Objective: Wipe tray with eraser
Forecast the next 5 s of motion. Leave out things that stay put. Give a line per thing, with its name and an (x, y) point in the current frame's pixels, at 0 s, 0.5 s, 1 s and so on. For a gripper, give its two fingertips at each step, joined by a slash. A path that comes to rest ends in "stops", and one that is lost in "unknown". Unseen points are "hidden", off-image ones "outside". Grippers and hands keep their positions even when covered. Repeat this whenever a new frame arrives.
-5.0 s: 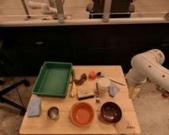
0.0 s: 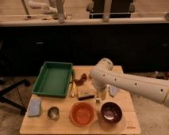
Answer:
robot's right gripper: (102, 101)/(92, 87) (99, 101)/(88, 87) (96, 101)/(86, 88) (94, 101)/(84, 89) (93, 101)/(83, 90) (93, 101)/(83, 90) (93, 101)/(82, 90) (93, 101)/(82, 91) (92, 101)/(82, 92) (89, 100)/(83, 95) (86, 97)/(85, 96)

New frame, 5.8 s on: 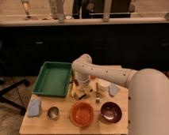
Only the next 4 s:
board eraser: (80, 94) (78, 94) (75, 93) (73, 93) (71, 93) (68, 93) (66, 93) (65, 93) (65, 91)
robot's right gripper: (84, 93)/(83, 92) (81, 91)/(80, 90) (78, 91)/(77, 90) (75, 92)/(74, 91) (73, 92)/(71, 91) (71, 92)/(69, 91) (69, 92)/(67, 91) (68, 92)/(66, 91) (68, 90)/(67, 90)

